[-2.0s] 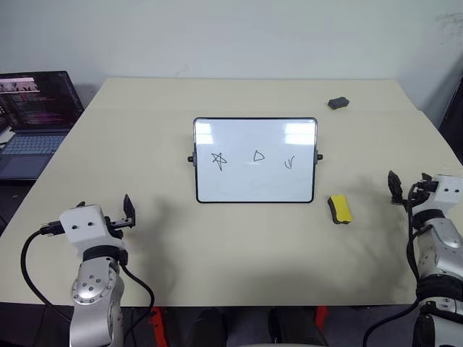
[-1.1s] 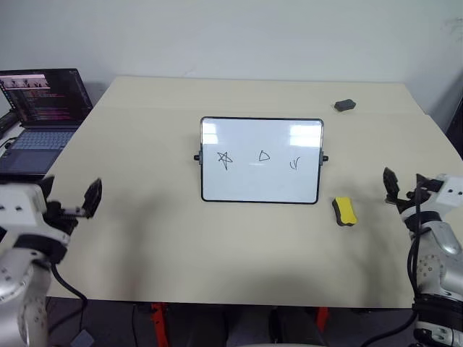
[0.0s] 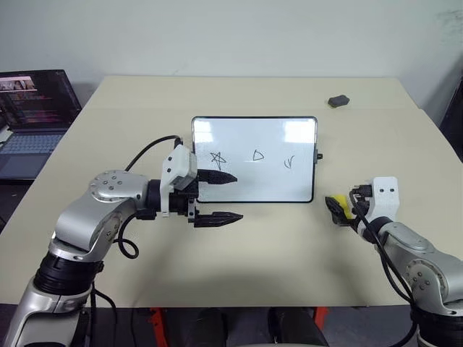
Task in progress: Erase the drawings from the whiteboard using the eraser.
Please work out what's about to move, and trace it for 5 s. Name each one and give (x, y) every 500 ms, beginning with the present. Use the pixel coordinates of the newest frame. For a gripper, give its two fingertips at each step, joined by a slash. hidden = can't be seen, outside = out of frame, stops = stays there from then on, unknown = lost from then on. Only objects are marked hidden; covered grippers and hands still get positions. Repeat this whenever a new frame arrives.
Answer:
yellow and black eraser: (339, 209) (339, 209) (339, 208) (348, 179) (318, 132) (287, 166) (287, 153) (295, 151) (294, 164) stops
left gripper: (243, 216)/(237, 179) (245, 225)/(241, 187) (246, 227)/(242, 189) (237, 214)/(226, 183) (241, 210)/(226, 179) (241, 215)/(227, 185) (240, 215)/(226, 186) (241, 215)/(228, 185) (243, 214)/(230, 183) (241, 213)/(226, 185) (237, 212)/(221, 186)
right gripper: (325, 197)/(352, 193) (323, 200)/(349, 195) (326, 198)/(345, 195) (333, 171)/(354, 172) (305, 125)/(327, 124) (277, 165)/(292, 158) (278, 150)/(293, 142) (285, 149)/(301, 143) (284, 163)/(300, 155) stops

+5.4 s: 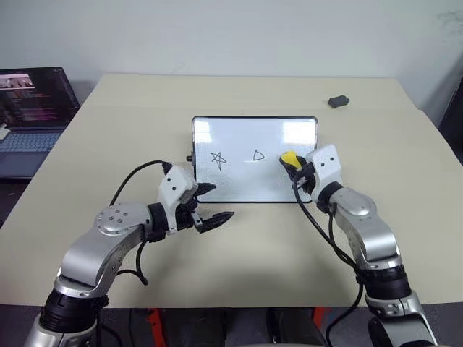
yellow and black eraser: (292, 165) (289, 190) (277, 149) (261, 156) (261, 159) (266, 155) (266, 152) (261, 158) (272, 177) (280, 190) (271, 176)
left gripper: (234, 212)/(216, 187) (217, 200)/(192, 182) (210, 198)/(184, 181) (207, 198)/(181, 180) (206, 200)/(181, 181) (211, 200)/(186, 181) (214, 202)/(190, 182) (216, 200)/(192, 181) (213, 203)/(188, 185) (206, 207)/(181, 190) (198, 205)/(173, 187)
right gripper: (283, 163)/(299, 156) (278, 188)/(294, 181) (266, 149)/(281, 139) (255, 159)/(265, 148) (255, 162)/(265, 151) (258, 159)/(269, 147) (260, 156)/(270, 144) (254, 161)/(265, 149) (262, 176)/(276, 167) (270, 189)/(284, 181) (262, 178)/(273, 167)

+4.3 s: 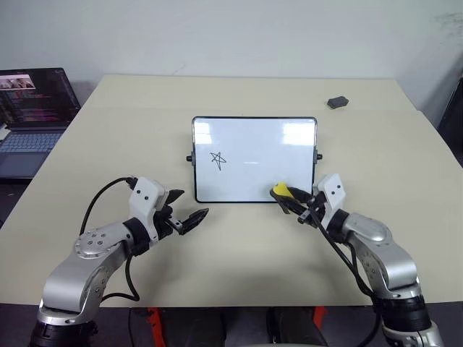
yellow and black eraser: (284, 196) (274, 182) (258, 162) (224, 137) (225, 156) (222, 152) (222, 147) (227, 157) (228, 173) (224, 146) (221, 128)
left gripper: (209, 208)/(184, 191) (201, 206)/(176, 188) (196, 203)/(171, 185) (198, 201)/(174, 182) (201, 202)/(177, 182) (204, 203)/(181, 184) (206, 205)/(183, 185) stops
right gripper: (273, 194)/(288, 187) (265, 182)/(277, 173) (251, 166)/(261, 153) (218, 143)/(225, 128) (218, 162)/(224, 147) (217, 158)/(223, 143) (216, 154)/(222, 139) (221, 164)/(226, 149) (222, 179)/(227, 165) (218, 152)/(224, 138) (216, 134)/(224, 119)

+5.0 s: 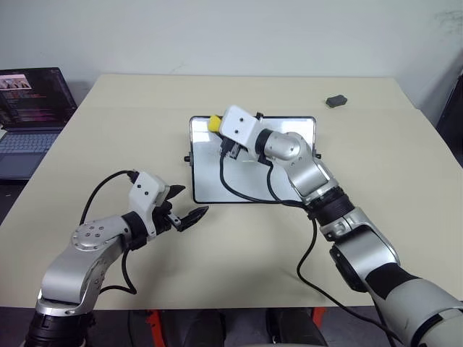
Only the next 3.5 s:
yellow and black eraser: (221, 128) (221, 138) (221, 149) (227, 150) (272, 160) (333, 193) (341, 204) (339, 204)
left gripper: (209, 206)/(185, 187) (210, 205)/(186, 187) (211, 205)/(187, 186) (213, 203)/(190, 183) (233, 206)/(215, 180) (269, 221)/(262, 185) (284, 232)/(283, 194) (286, 233)/(284, 196)
right gripper: (216, 134)/(224, 119) (216, 144)/(223, 130) (215, 155)/(221, 140) (220, 155)/(228, 141) (262, 160)/(277, 151) (322, 187)/(341, 183) (330, 194)/(351, 192) (325, 194)/(352, 188)

